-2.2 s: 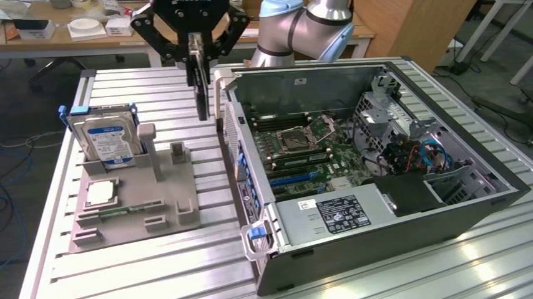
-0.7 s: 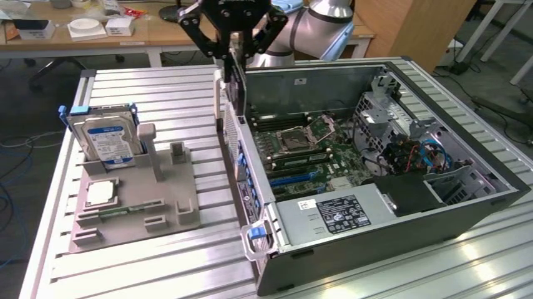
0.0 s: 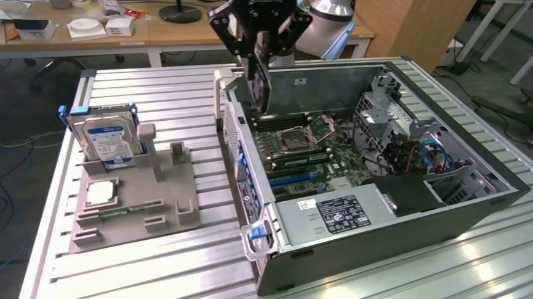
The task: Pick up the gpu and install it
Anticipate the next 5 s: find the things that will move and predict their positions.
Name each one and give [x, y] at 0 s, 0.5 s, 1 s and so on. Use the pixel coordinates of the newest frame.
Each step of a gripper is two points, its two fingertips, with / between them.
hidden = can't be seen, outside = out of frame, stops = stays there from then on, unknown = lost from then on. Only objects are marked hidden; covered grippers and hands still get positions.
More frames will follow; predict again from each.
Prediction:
graphics card: [259, 76] [270, 75] [280, 74] [289, 74] [298, 73] [308, 72] [317, 71] [327, 70] [335, 69] [342, 69] [348, 68]
gripper: [259, 77]/[248, 78] [270, 75]/[259, 76] [280, 74]/[270, 75] [290, 73]/[279, 74] [299, 72]/[289, 73] [308, 71]/[298, 72] [317, 70]/[307, 71] [325, 69]/[316, 70] [334, 68]/[325, 69] [343, 67]/[333, 68] [350, 66]/[341, 67]

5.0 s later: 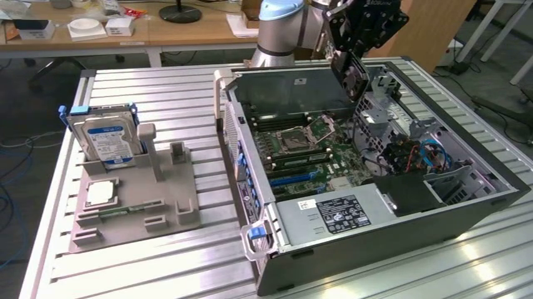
graphics card: [348, 68] [348, 68] [345, 67] [342, 66] [339, 65] [336, 64] [336, 64] [337, 64] stops

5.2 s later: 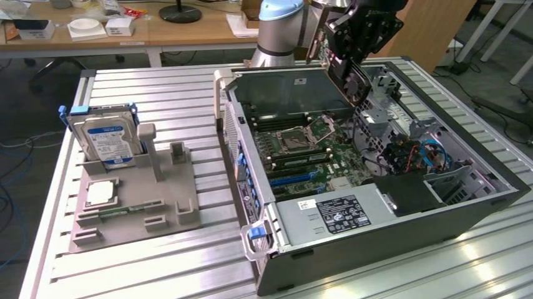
graphics card: [341, 66] [341, 66] [340, 66] [338, 66] [337, 66] [335, 66] [334, 67] [332, 67] stops

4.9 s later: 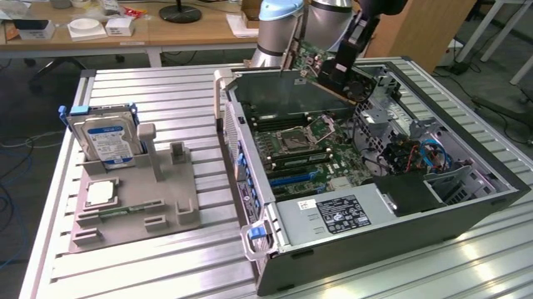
graphics card: [330, 71] [329, 72] [330, 73] [331, 73] [332, 74] [333, 75] [333, 76] [332, 78] [332, 79] stops
gripper: [340, 74]/[337, 79] [339, 75]/[337, 80] [338, 75]/[337, 81] [340, 76]/[339, 81] [343, 76]/[343, 82] [345, 77]/[344, 82] [344, 78]/[344, 84] [342, 80]/[344, 86] stops

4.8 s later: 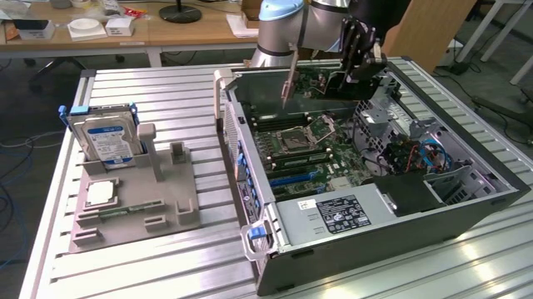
graphics card: [332, 81] [332, 83] [331, 85] [330, 86] [330, 88] [329, 91] [328, 93] [325, 95] [323, 98] [322, 101] [321, 103]
gripper: [342, 82]/[345, 89] [340, 86]/[344, 92] [340, 87]/[343, 94] [340, 88]/[343, 94] [339, 89]/[342, 95] [338, 91]/[341, 97] [337, 92]/[341, 98] [334, 93]/[338, 99] [332, 94]/[336, 100] [331, 97]/[335, 103] [330, 99]/[333, 106]

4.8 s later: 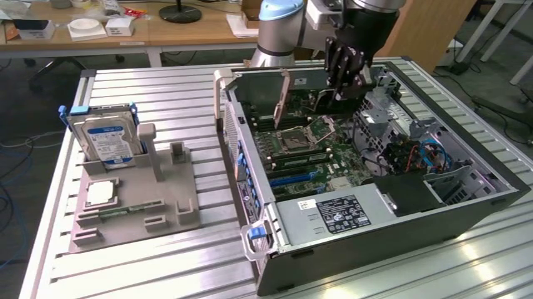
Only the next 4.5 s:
graphics card: [321, 102] [320, 105] [319, 106] [319, 108] [319, 110] [317, 113] [316, 115] [314, 118] [313, 120] [312, 121]
gripper: [330, 99]/[334, 105] [328, 101]/[332, 107] [328, 103]/[332, 110] [329, 106]/[332, 112] [330, 108]/[333, 115] [329, 110]/[333, 117] [325, 112]/[329, 118] [324, 113]/[328, 120] [322, 116]/[326, 123] [323, 118]/[327, 125]

